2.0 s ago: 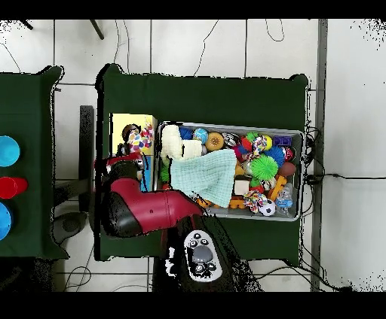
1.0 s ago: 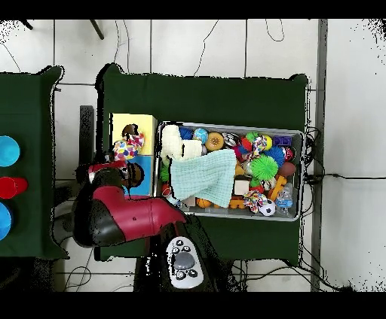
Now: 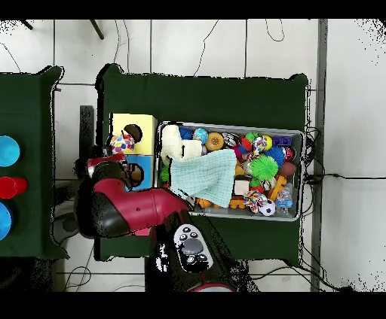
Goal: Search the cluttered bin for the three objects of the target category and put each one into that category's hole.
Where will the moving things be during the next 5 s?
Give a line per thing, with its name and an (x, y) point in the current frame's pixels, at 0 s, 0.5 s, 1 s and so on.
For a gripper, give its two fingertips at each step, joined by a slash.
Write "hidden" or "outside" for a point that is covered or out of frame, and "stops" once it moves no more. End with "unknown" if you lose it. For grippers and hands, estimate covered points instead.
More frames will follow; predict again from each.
multicolored polka-dot cloth: (122, 143) (123, 140) (125, 136) (127, 133) (128, 133) (129, 133) (131, 133) (135, 130) (135, 130) (132, 132) (131, 134)
gripper: (109, 145)/(109, 145) (110, 139)/(110, 139) (111, 131)/(111, 131) (115, 126)/(115, 126) (116, 129)/(116, 129) (116, 135)/(116, 135) (121, 136)/(121, 136) (130, 132)/(130, 132) (127, 130)/(127, 130) (123, 135)/(123, 135) (124, 138)/(124, 138)

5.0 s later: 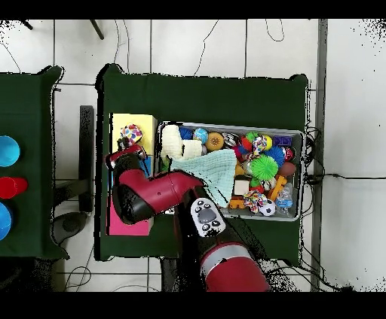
gripper: (124, 138)/(124, 138) (125, 138)/(125, 138) (125, 138)/(125, 138) (125, 138)/(125, 138) (125, 137)/(125, 137) (119, 140)/(131, 135) (119, 139)/(131, 135) (117, 135)/(129, 131) stops

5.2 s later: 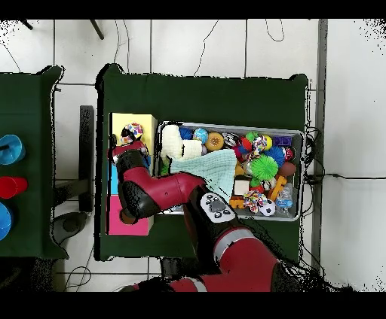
multicolored polka-dot cloth: (133, 133) (133, 133) (135, 132) (136, 129) (136, 128) (134, 128) (132, 128) (133, 128) (138, 128) stops
light blue plastic cup: (9, 150) (13, 150) (1, 152) hidden hidden hidden hidden hidden hidden hidden hidden
gripper: (118, 134)/(130, 130) (118, 134)/(130, 130) (119, 134)/(132, 131) (119, 130)/(132, 127) (119, 126)/(132, 123) (119, 122)/(132, 120) (120, 119)/(134, 116) (127, 122)/(140, 120) (134, 122)/(147, 120) stops

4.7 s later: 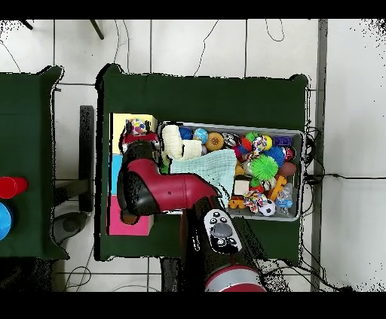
multicolored polka-dot cloth: (138, 128) (139, 128) (132, 131) (128, 132) (128, 132) (128, 132) (129, 133) (130, 134) (130, 134) (129, 136) (128, 140)
gripper: (134, 123)/(148, 121) (136, 122)/(150, 120) (142, 121)/(145, 121) (143, 121)/(143, 121) (144, 121)/(144, 121) (141, 121)/(141, 121) (137, 123)/(137, 123) (136, 126)/(136, 126) (136, 127)/(136, 127) (135, 129)/(135, 129) (132, 137)/(132, 137)

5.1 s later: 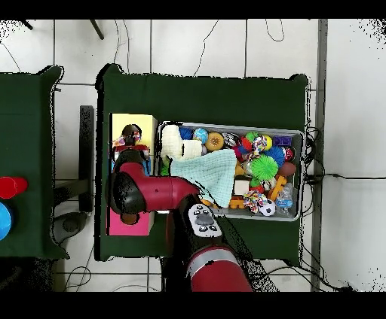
gripper: (132, 137)/(132, 137) (133, 136)/(133, 136) (134, 133)/(134, 133) (137, 125)/(137, 125) (139, 124)/(139, 124) (139, 124)/(139, 124) (139, 126)/(139, 126) (138, 127)/(138, 127) (136, 124)/(136, 124) (138, 119)/(138, 119) (150, 115)/(150, 115)

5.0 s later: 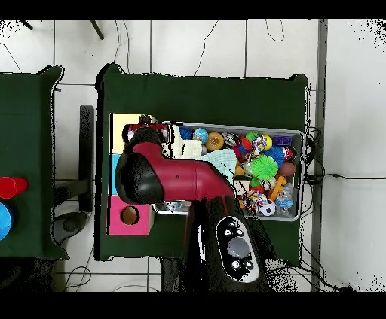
gripper: (150, 115)/(150, 115) (165, 121)/(165, 121) (184, 132)/(184, 132) (195, 142)/(195, 142) (204, 144)/(204, 144) (220, 144)/(220, 144) (238, 147)/(238, 147) (244, 158)/(244, 158) (243, 174)/(243, 174) (237, 171)/(237, 171) (240, 171)/(240, 171)

